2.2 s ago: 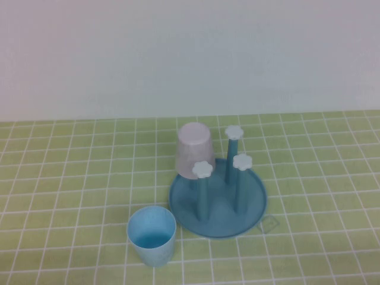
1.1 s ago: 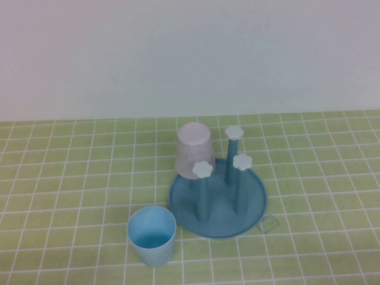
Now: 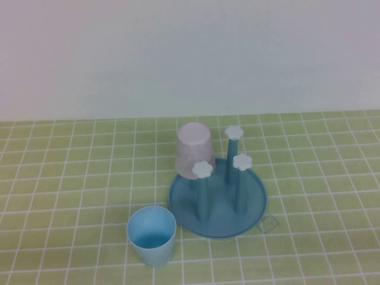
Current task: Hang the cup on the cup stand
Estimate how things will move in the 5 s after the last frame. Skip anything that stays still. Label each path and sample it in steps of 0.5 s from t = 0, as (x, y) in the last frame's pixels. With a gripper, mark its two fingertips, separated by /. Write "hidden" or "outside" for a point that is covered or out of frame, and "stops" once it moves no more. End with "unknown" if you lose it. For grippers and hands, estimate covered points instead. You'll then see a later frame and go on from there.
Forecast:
light blue plastic cup: (152, 236) (152, 236) (152, 236) (152, 236) (152, 236) (152, 236) (152, 236) (165, 227) (188, 213) (302, 202) (357, 195)
robot's left gripper: outside outside outside outside (70, 209)/(70, 209) (114, 198)/(128, 201) (127, 203)/(148, 208) (137, 224)/(144, 226) (181, 205)/(181, 205) (301, 176)/(301, 176) (370, 181)/(370, 181)

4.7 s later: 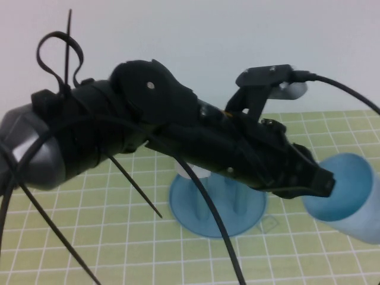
light blue plastic cup: (348, 198) (363, 193) (373, 189) (375, 189) (378, 189) (377, 190) (378, 194) (379, 192) (379, 186) (379, 158) (378, 115)
robot's left gripper: (346, 186)/(346, 186) (377, 185)/(377, 185) outside outside outside (364, 167)/outside outside outside outside outside outside

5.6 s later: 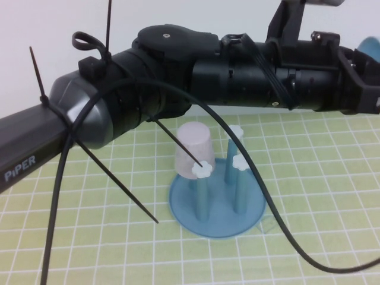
light blue plastic cup: (377, 62) (375, 28) hidden hidden hidden hidden hidden hidden hidden (355, 126) (303, 108)
robot's left gripper: outside outside outside outside outside outside outside outside outside (212, 30)/(212, 30) (99, 51)/(99, 51)
robot's right gripper: outside outside outside outside outside outside outside outside outside outside (284, 82)/(304, 82)

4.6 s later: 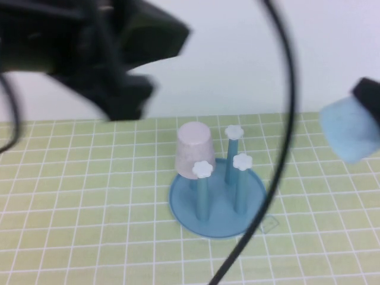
light blue plastic cup: (355, 126) (290, 104) (247, 114) (237, 131) (238, 148) (236, 152) stops
robot's left gripper: (189, 38)/(189, 38) (74, 48)/(74, 48) (26, 43)/(26, 43) (17, 37)/(17, 37) (17, 42)/(17, 42) (17, 42)/(17, 42) outside outside outside outside outside
robot's right gripper: (358, 80)/(378, 91) (271, 84)/(291, 82) (214, 101)/(236, 88) (209, 126)/(230, 108) (209, 116)/(233, 97) outside outside outside outside outside outside

